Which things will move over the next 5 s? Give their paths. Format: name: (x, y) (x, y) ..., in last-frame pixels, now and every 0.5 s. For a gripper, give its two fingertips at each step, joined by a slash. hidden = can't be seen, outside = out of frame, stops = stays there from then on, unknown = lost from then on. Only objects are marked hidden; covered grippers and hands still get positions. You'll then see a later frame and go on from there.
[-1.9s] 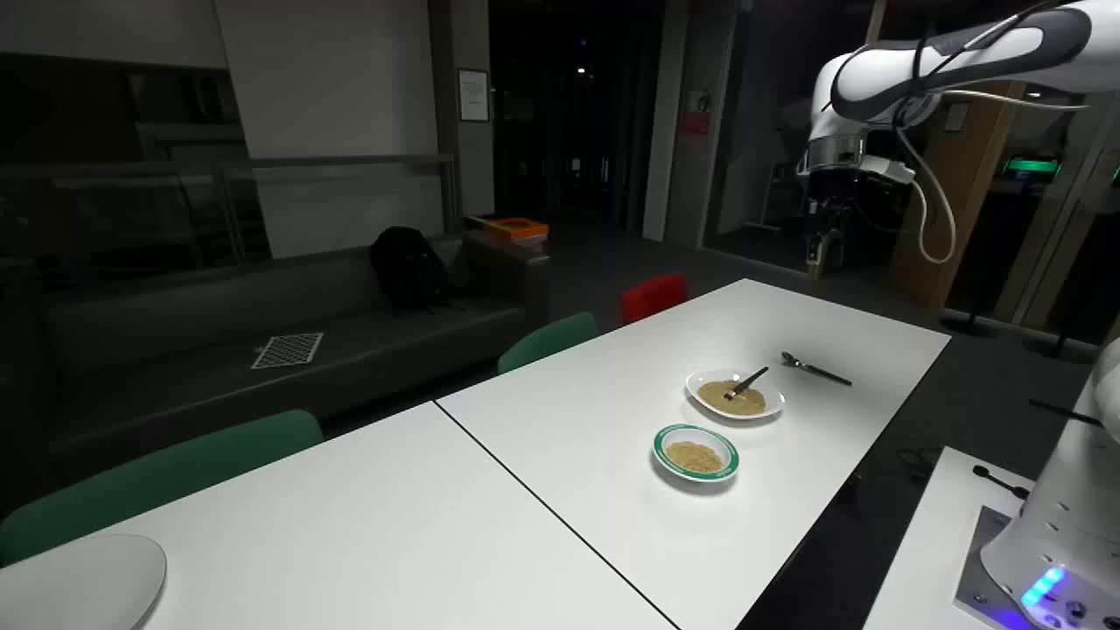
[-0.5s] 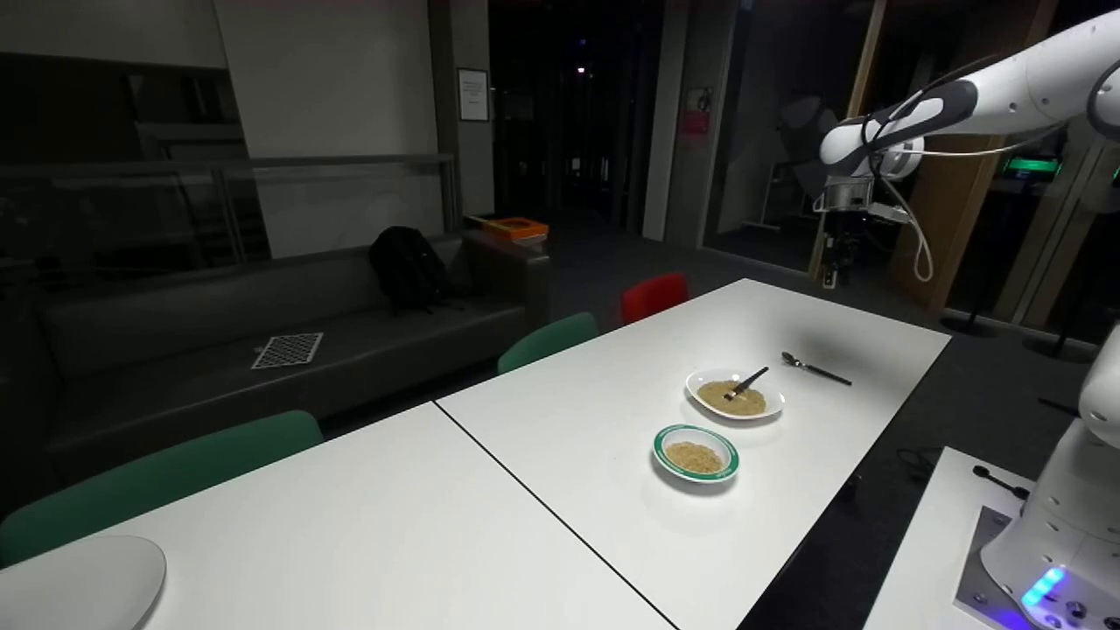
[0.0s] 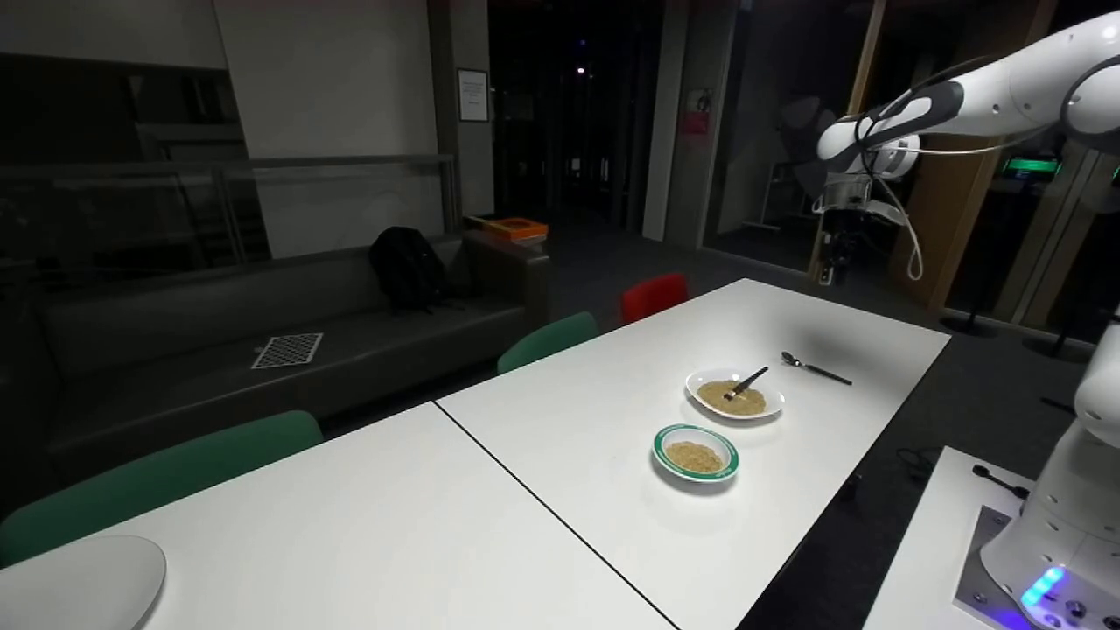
gripper: (841, 287)/(826, 286) (836, 301)/(825, 306) (846, 320)/(836, 326) (852, 325)/(843, 330) (839, 326)/(833, 338) (840, 331)/(834, 344) (837, 331)/(831, 343) (832, 339)/(826, 351) (835, 346)/(828, 358) stops

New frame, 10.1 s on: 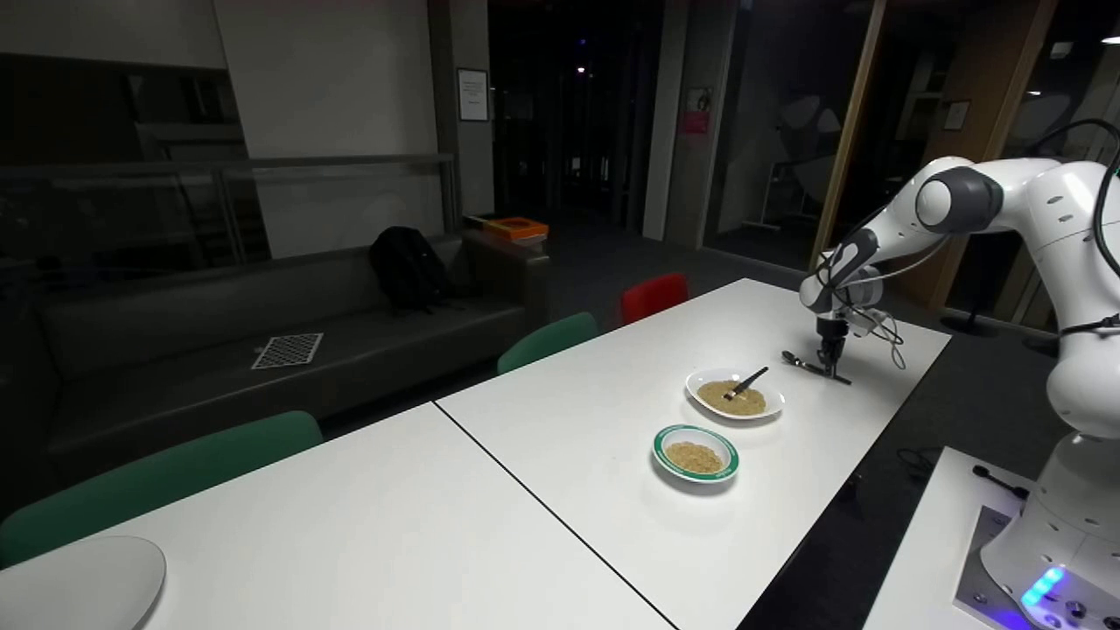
black-handled metal spoon: (815, 367) (813, 361) (826, 341) (828, 338) (830, 335) (822, 339) (814, 350) (812, 363) (810, 366) (809, 367) (795, 372)
gripper: (832, 374)/(831, 376) (830, 367)/(829, 369) (844, 347)/(843, 349) (865, 332)/(864, 335) (859, 330)/(858, 333) (842, 335)/(841, 338) (831, 341)/(831, 345) (830, 358)/(830, 361) (830, 359)/(830, 362) (829, 361)/(829, 365) (812, 366)/(812, 369)

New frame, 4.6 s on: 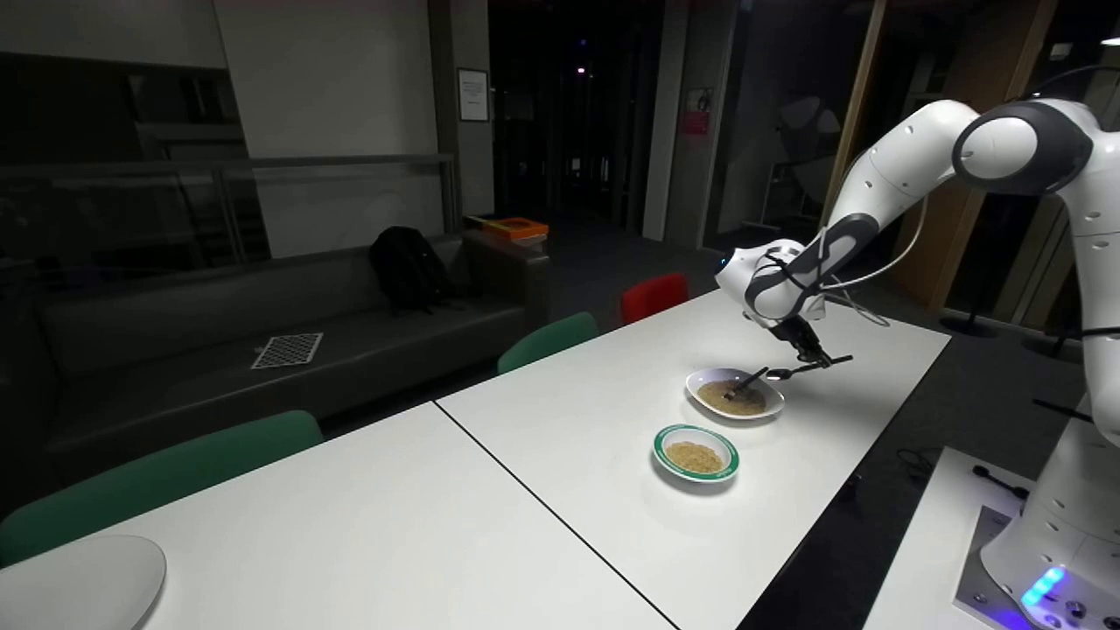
black-handled metal spoon: (809, 367) (792, 373) (775, 378) (767, 377) (766, 380) (770, 388) (772, 389) stops
gripper: (827, 362)/(827, 365) (808, 367)/(808, 371) (793, 373)/(794, 376) (786, 373)/(787, 376) (783, 375)/(784, 378) (787, 382)/(787, 385) (790, 385)/(790, 387) stops

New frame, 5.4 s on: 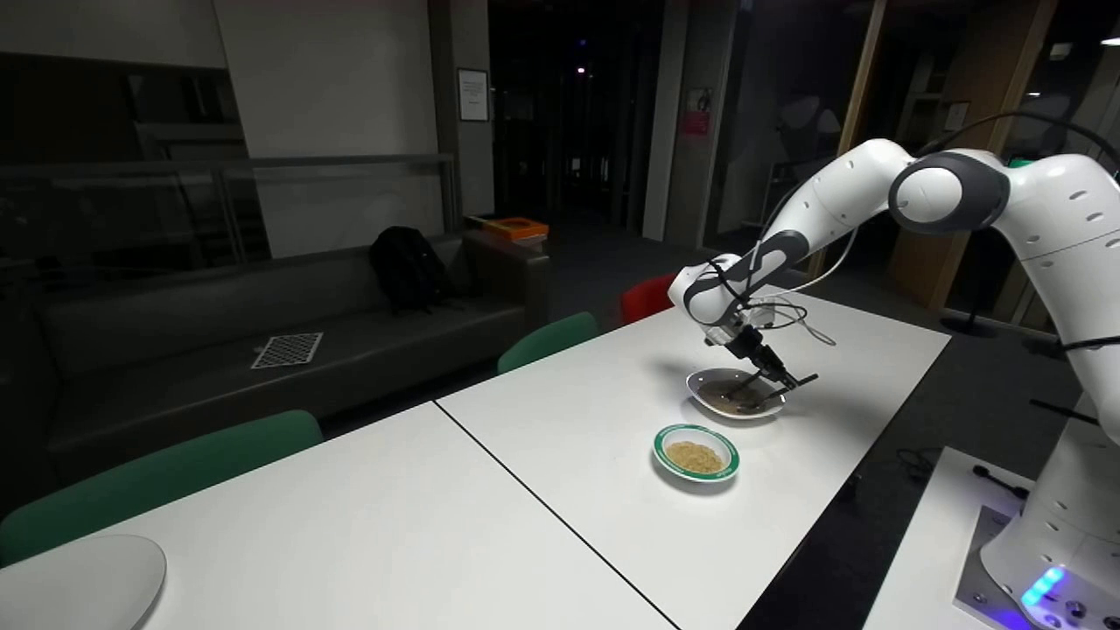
black-handled metal spoon: (775, 394) (771, 395) (767, 394) (758, 394) (754, 394) (749, 388) (744, 383) (744, 381) (747, 376) stops
gripper: (795, 386)/(796, 388) (790, 387)/(790, 390) (785, 387)/(786, 390) (775, 388)/(775, 391) (772, 389)/(772, 391) (769, 385)/(769, 387) (760, 379)/(761, 381) (761, 376)/(761, 378) (765, 372)/(765, 374) stops

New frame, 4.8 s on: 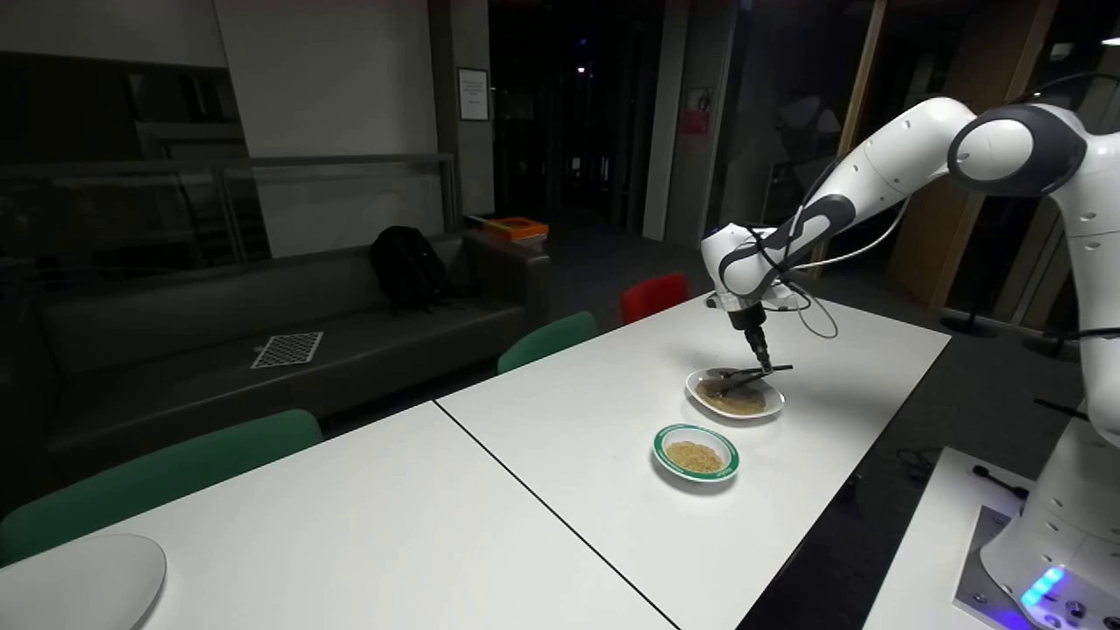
black-handled metal spoon: (751, 371) (749, 370) (748, 368) (745, 368) (736, 370) (725, 374) (716, 383) (713, 395) (717, 404) (722, 408) (725, 409)
gripper: (768, 370)/(769, 372) (768, 369)/(769, 371) (767, 366)/(768, 368) (764, 367)/(765, 369) (754, 369)/(755, 371) (742, 371)/(743, 373) (734, 378)/(736, 381) (729, 388)/(732, 390) (732, 398)/(735, 400) (741, 401)/(744, 404) (741, 401)/(744, 404)

